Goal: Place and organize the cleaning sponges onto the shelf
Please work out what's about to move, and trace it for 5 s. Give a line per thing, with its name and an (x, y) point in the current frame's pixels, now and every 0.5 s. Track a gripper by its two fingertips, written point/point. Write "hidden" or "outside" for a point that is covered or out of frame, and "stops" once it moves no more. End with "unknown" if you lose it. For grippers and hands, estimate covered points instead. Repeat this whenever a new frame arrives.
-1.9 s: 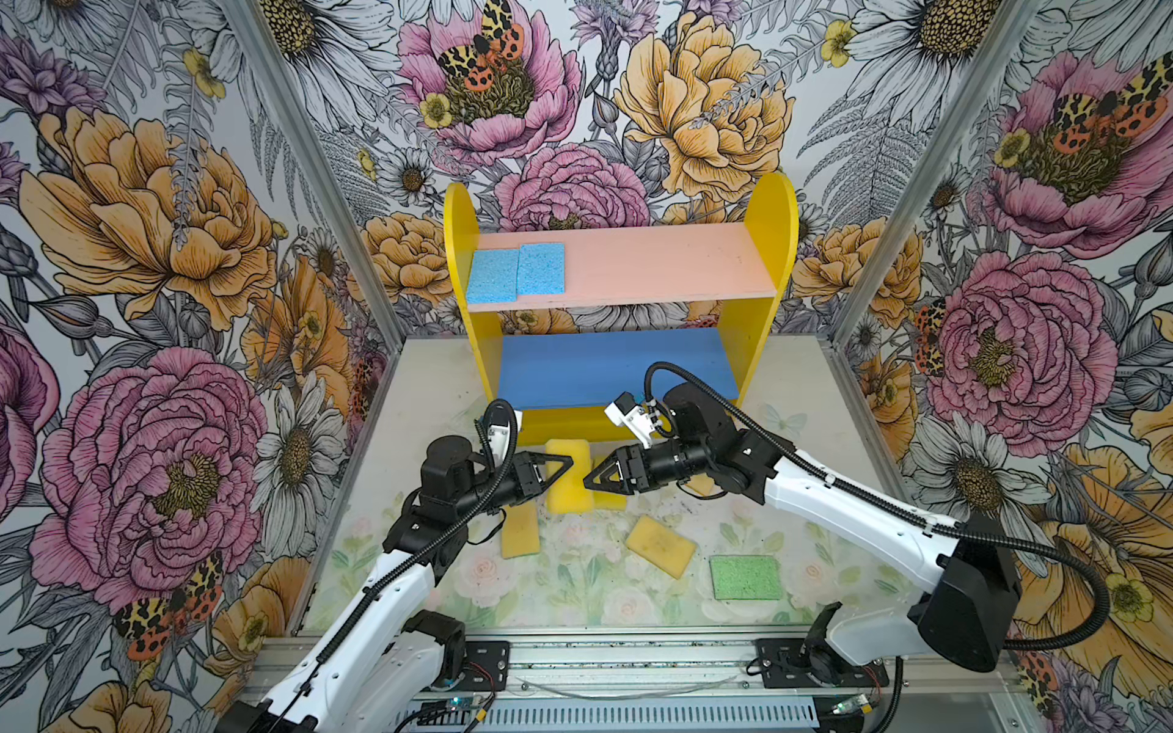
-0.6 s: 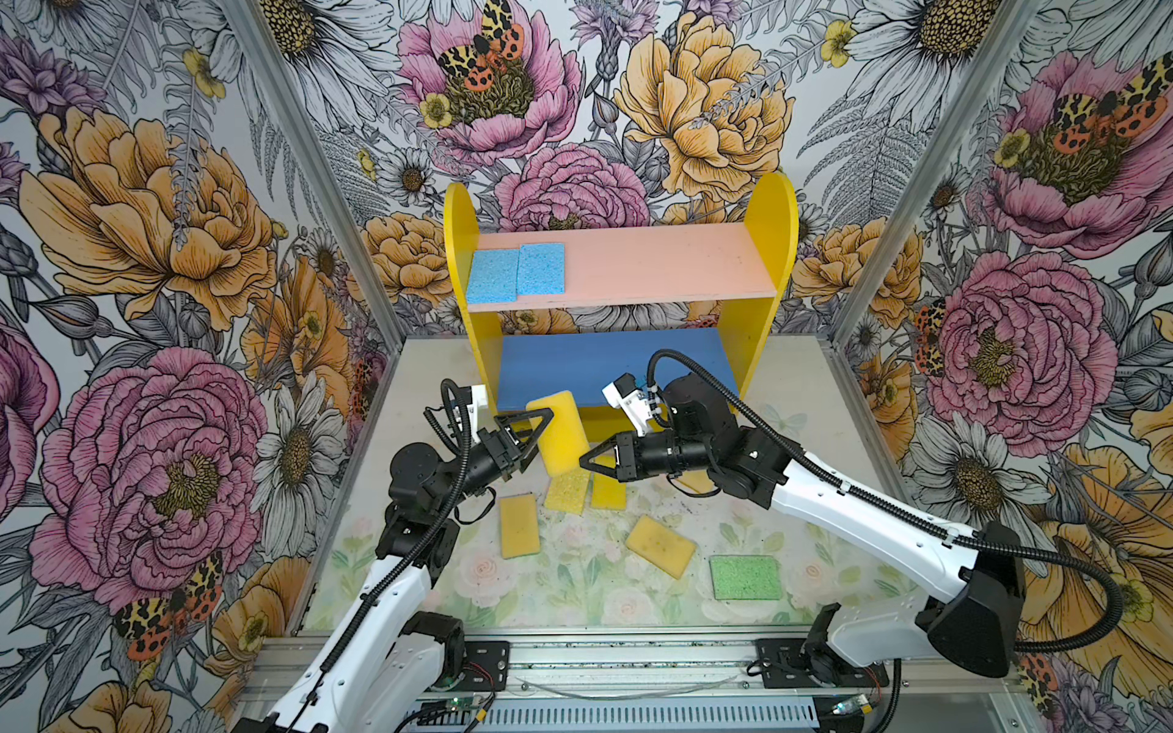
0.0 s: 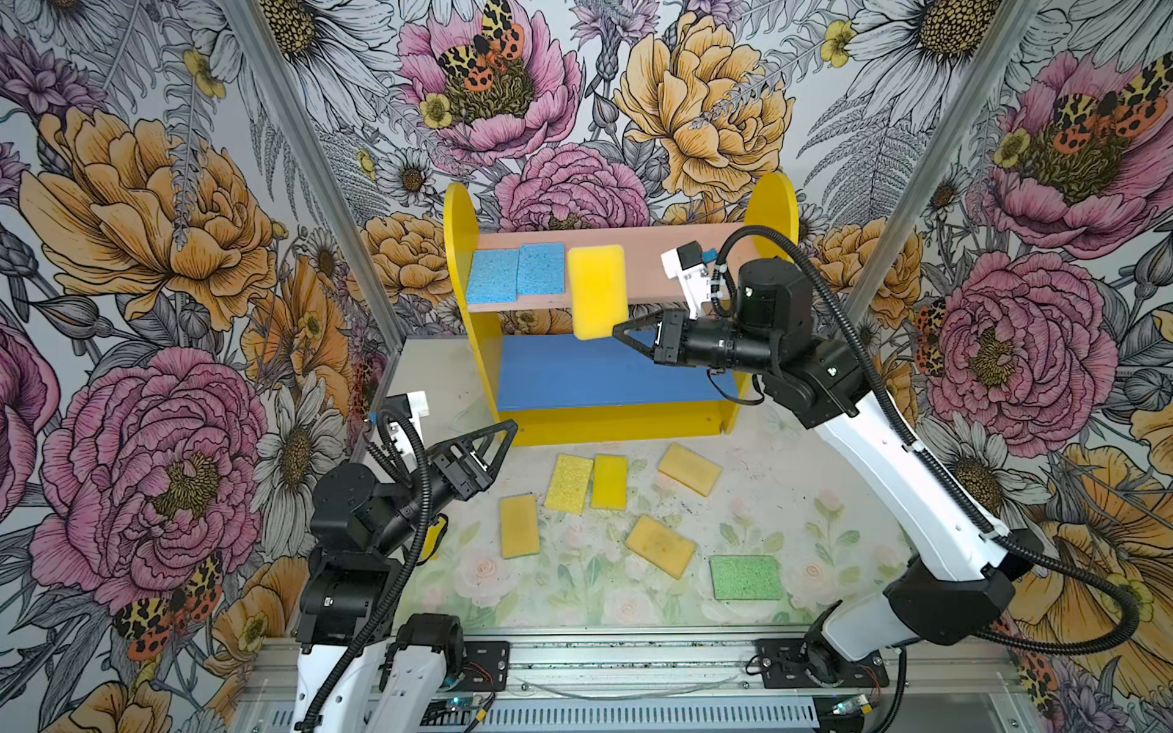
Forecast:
bright yellow sponge: (598, 291) (586, 268) stops
robot's left gripper: (493, 430)/(515, 424) (493, 452)/(521, 442) stops
robot's right gripper: (615, 331)/(615, 331) (603, 300)/(604, 300) (604, 287)/(604, 288) (600, 285)/(605, 289) (599, 277)/(614, 287) (608, 272)/(626, 282) (603, 248)/(621, 259) (596, 239)/(613, 251) (573, 260)/(594, 263) (563, 272)/(584, 275) (567, 274)/(587, 278)

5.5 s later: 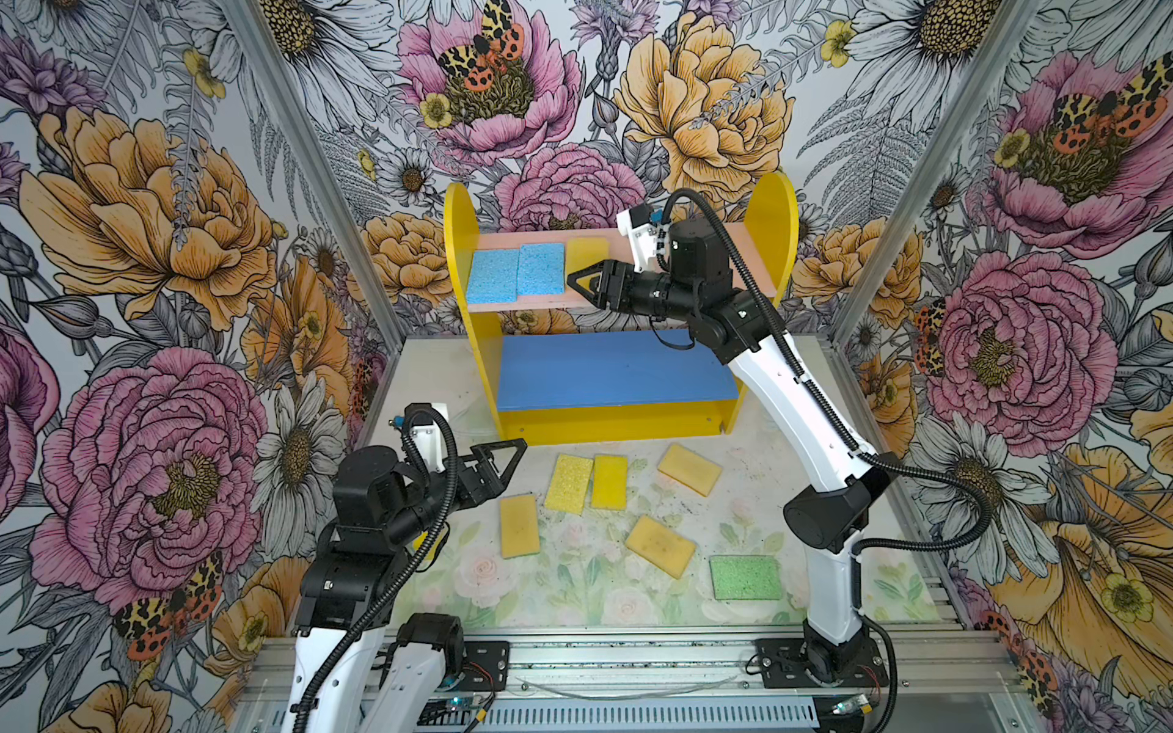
robot's left gripper: (493, 455)/(524, 443) (493, 455)/(524, 443) (492, 456)/(525, 445) (491, 458)/(524, 447) (489, 463)/(523, 453) (488, 464)/(523, 454) (489, 463)/(524, 451) (541, 500)/(579, 491) (605, 502)/(647, 497) (618, 489)/(658, 486) (612, 484)/(652, 481)
robot's right gripper: (571, 278)/(591, 282) (577, 277)/(598, 282) (607, 245)/(631, 253) (594, 254)/(617, 262) (584, 257)/(607, 265) (582, 255)/(604, 263) (601, 260)/(626, 267) (686, 372)/(717, 371) (712, 529)/(752, 554) (716, 567)/(757, 603) (714, 568)/(756, 603)

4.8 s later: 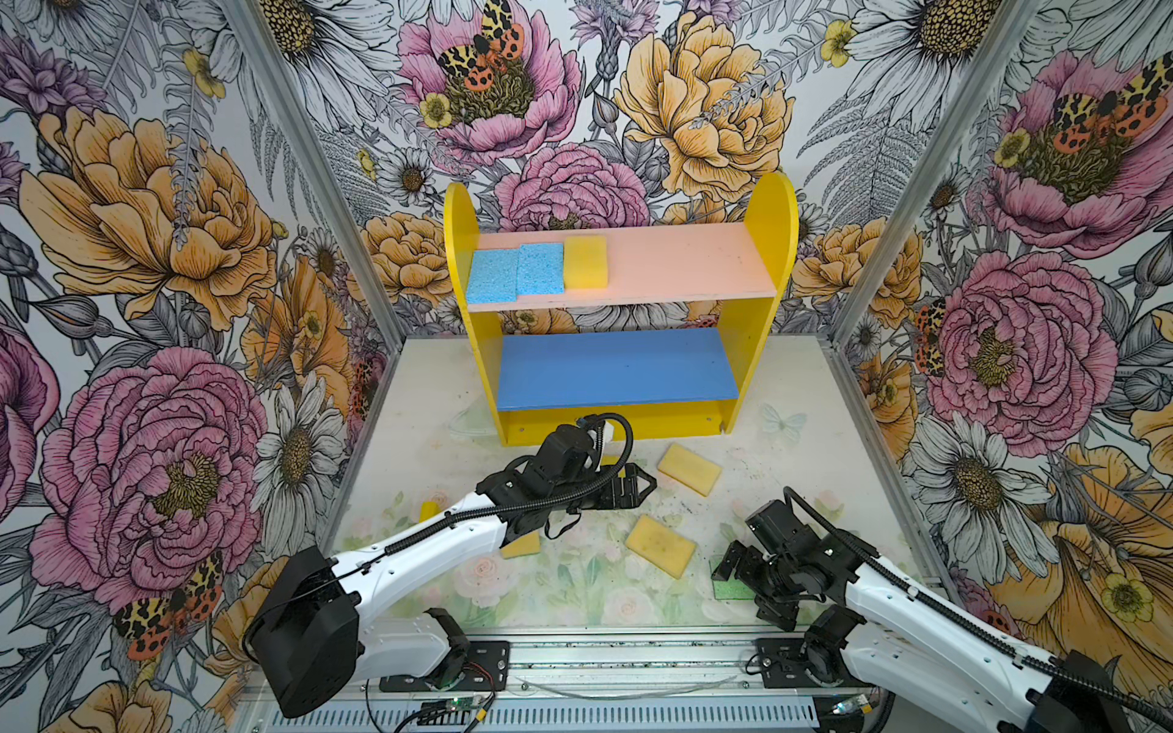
green scouring sponge: (746, 577) (733, 552) (727, 545) (721, 538) (717, 533) (713, 526) (702, 497) (671, 470) (633, 456) (619, 462) (613, 464)
robot's left gripper: (615, 486)/(655, 484) (605, 488)/(643, 484) (591, 491)/(629, 486) (589, 490)/(626, 485) (588, 492)/(625, 487) (591, 496)/(628, 490) (614, 503)/(649, 497) (624, 467)/(651, 459) (627, 457)/(638, 453) (626, 461)/(627, 461) (619, 464)/(620, 465)
robot's right gripper: (714, 577)/(756, 613) (710, 527)/(751, 557) (697, 515)/(736, 535) (713, 535)/(738, 547) (721, 543)/(738, 551) (730, 543)/(733, 544) (721, 517)/(722, 517) (684, 468)/(684, 468) (653, 469)/(653, 469) (652, 454)/(679, 461) (654, 421)/(679, 437)

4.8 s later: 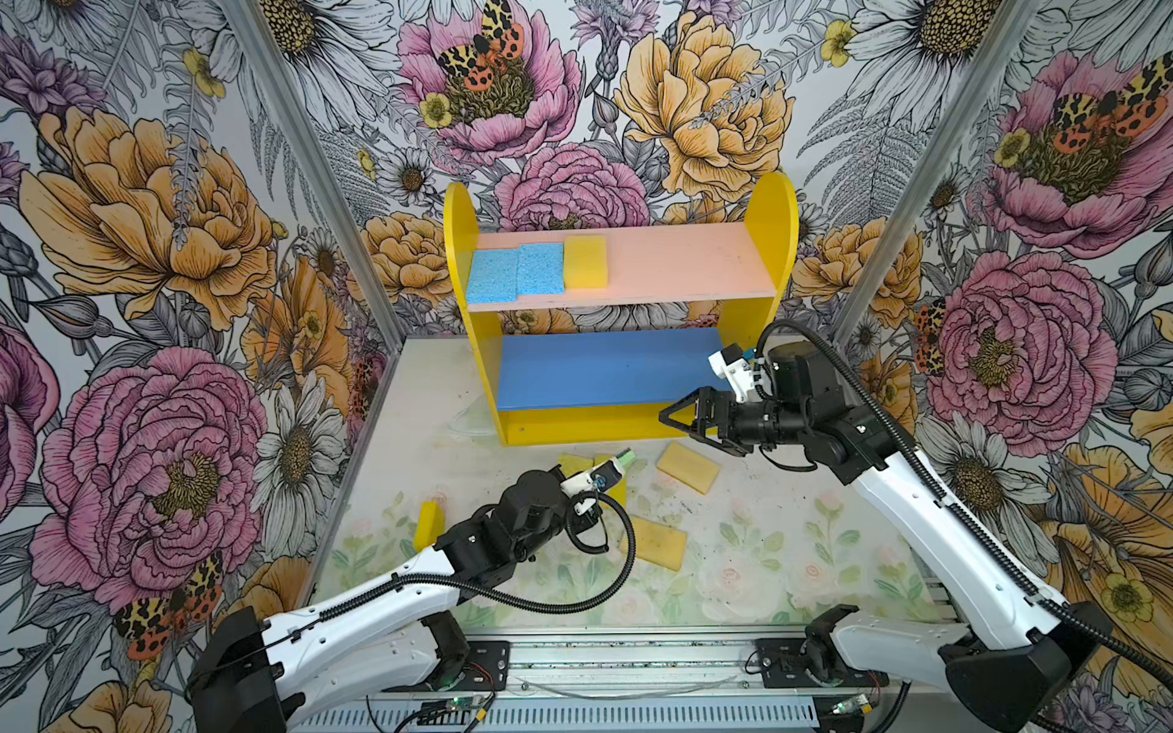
green scouring sponge: (610, 465) (618, 462) (625, 465) (623, 463) (619, 460) (619, 431) (620, 370) (625, 281) (645, 247) (632, 249) (626, 253)
robot's left gripper: (603, 472)/(603, 472) (620, 457)/(620, 457) (629, 460)/(629, 460) (628, 457)/(628, 457) (622, 453)/(622, 454) (601, 431)/(617, 461) (535, 410)/(592, 442) (414, 378)/(490, 384) (468, 426)/(519, 417) (467, 436)/(512, 425) (468, 440)/(514, 429)
robot's right gripper: (661, 417)/(689, 433) (658, 444)/(681, 454) (654, 455)/(667, 459) (653, 453)/(663, 456) (654, 451)/(654, 451) (655, 424)/(656, 425) (654, 371)/(655, 371) (667, 273)/(668, 274) (669, 256)/(670, 257) (657, 255)/(658, 256) (647, 266)/(648, 267)

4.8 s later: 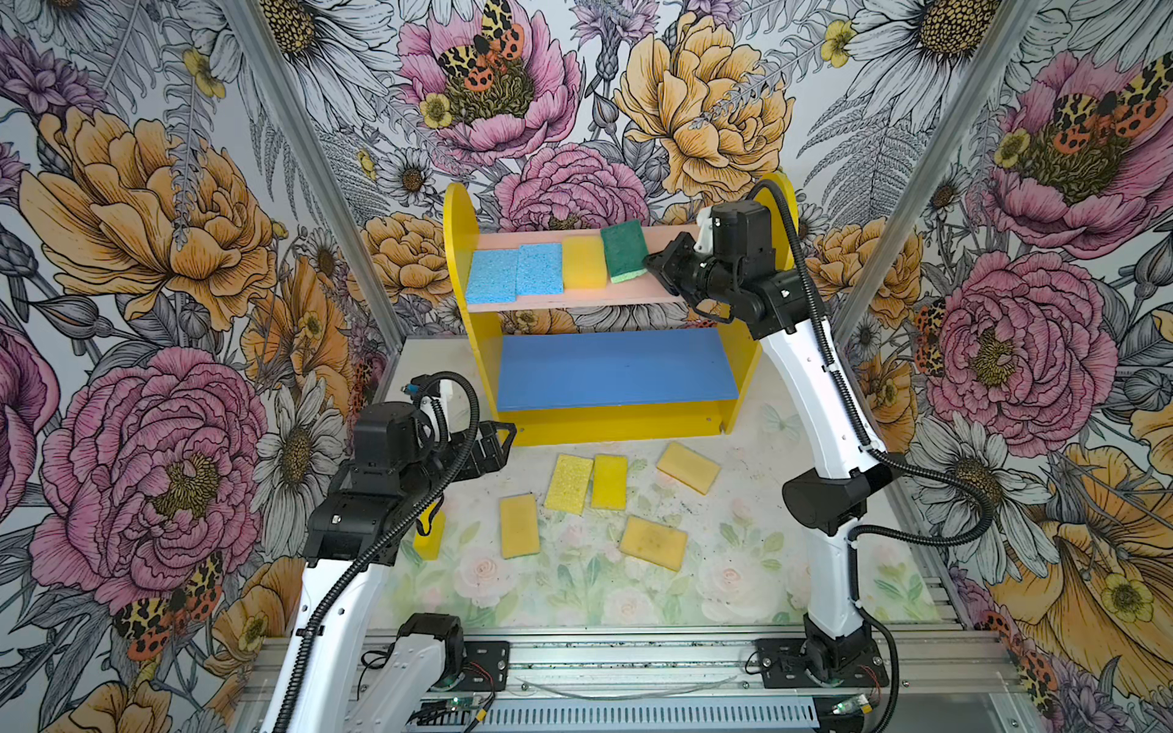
robot's left gripper: (468, 439)/(513, 428) (468, 441)/(513, 430) (469, 442)/(514, 432) (468, 442)/(513, 432) (475, 445)/(518, 435) (493, 485)/(531, 467) (502, 497)/(534, 475) (522, 510)/(554, 489) (561, 540)/(597, 525) (593, 567)/(631, 554) (604, 568)/(641, 553)
robot's right gripper: (646, 260)/(647, 261) (650, 266)/(651, 267) (641, 268)/(650, 278) (644, 263)/(668, 286) (655, 294)/(695, 316) (669, 395)/(716, 404) (670, 470)/(714, 478) (650, 502)/(689, 505) (632, 508)/(668, 507) stops

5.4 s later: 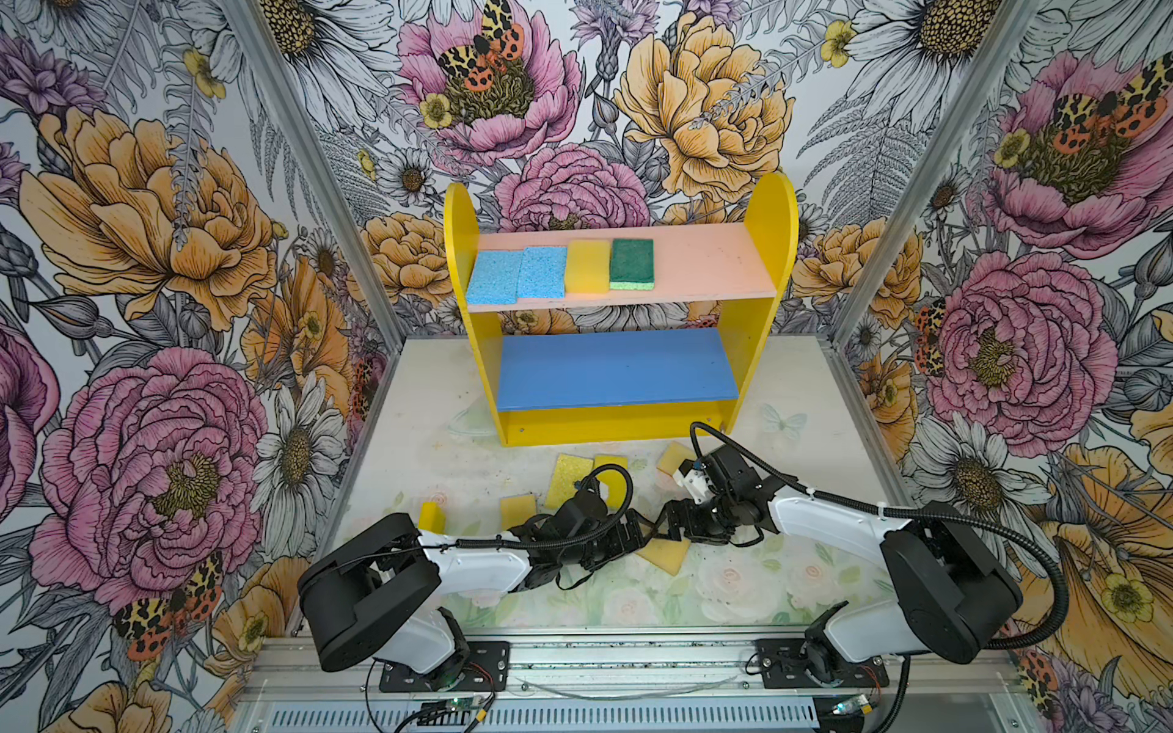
pale orange-yellow sponge: (656, 544) (645, 546) (643, 546) (632, 524) (619, 482) (599, 474) (577, 471) (565, 457) (556, 447) stops
robot's left gripper: (622, 546)/(656, 529) (611, 519)/(641, 501) (589, 529)/(618, 513) (576, 526)/(604, 509) (574, 497)/(597, 480) (584, 484)/(596, 477) (576, 469)/(578, 468) (556, 450)/(556, 448) (558, 445)/(558, 444) (554, 442)/(555, 441) (531, 447)/(538, 431)
robot's right gripper: (652, 534)/(683, 538) (652, 547)/(673, 549) (651, 552)/(662, 552) (651, 537)/(652, 537) (636, 489)/(636, 489) (609, 489)/(609, 489) (597, 482)/(610, 481) (593, 457)/(615, 458) (580, 460)/(595, 459) (572, 467)/(576, 467) (576, 452)/(577, 452)

